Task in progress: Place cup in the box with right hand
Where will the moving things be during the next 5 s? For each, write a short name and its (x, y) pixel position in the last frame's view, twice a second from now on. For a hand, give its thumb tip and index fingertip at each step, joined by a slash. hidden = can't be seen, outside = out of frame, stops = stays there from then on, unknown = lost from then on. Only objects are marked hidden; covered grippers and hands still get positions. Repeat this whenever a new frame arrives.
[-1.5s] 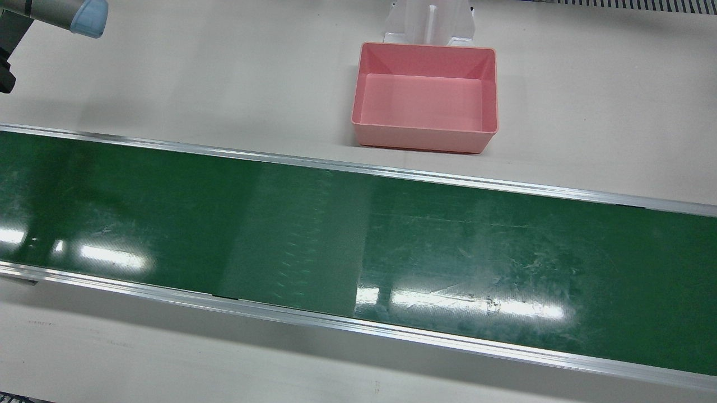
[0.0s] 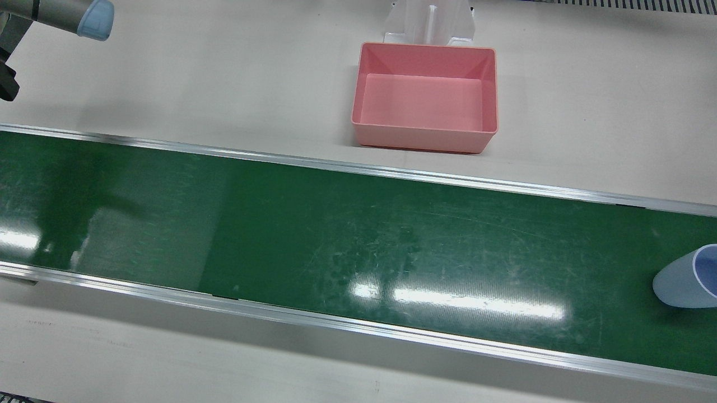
light blue plastic cup: (702, 278) (640, 267) (579, 259) (519, 251) (458, 242) (399, 234) (340, 226) (282, 218) (229, 212) (179, 205) (129, 199)
five-fingered robot hand: outside (16, 152)/(0, 224) (22, 155)/(0, 228) (28, 158)/(0, 234) (35, 162)/(0, 239) (47, 159)/(0, 238) (59, 155)/(0, 235) (71, 153)/(2, 234) (77, 154)/(12, 237) (87, 155)/(26, 238) (98, 156)/(41, 238)

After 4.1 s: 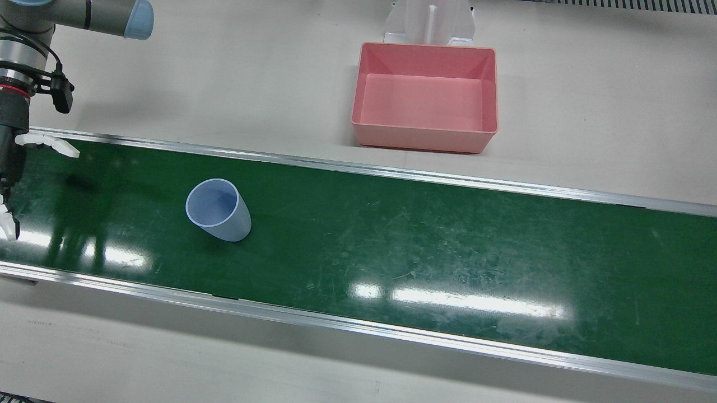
light blue plastic cup: (218, 210) (169, 204) (120, 198) (92, 189) (68, 181) (132, 140) (221, 89) (310, 39) (356, 49) (387, 81) (418, 113)
five-fingered robot hand: (78, 154)/(13, 237) (89, 156)/(29, 238) (100, 157)/(44, 238) (98, 161)/(57, 228) (96, 167)/(70, 216) (154, 126)/(148, 175) (229, 72)/(244, 125) (304, 18)/(340, 76) (345, 9)/(385, 62) (374, 16)/(412, 61) (403, 23)/(439, 60)

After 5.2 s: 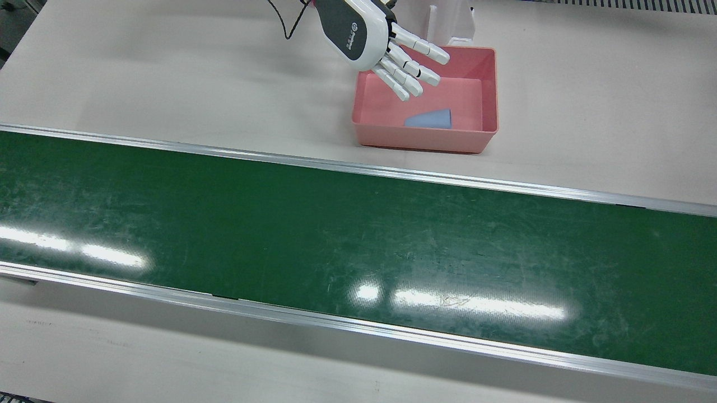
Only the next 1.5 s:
five-fingered robot hand: (412, 25)/(447, 59) (308, 37)/(306, 91) (216, 48)/(183, 119) outside

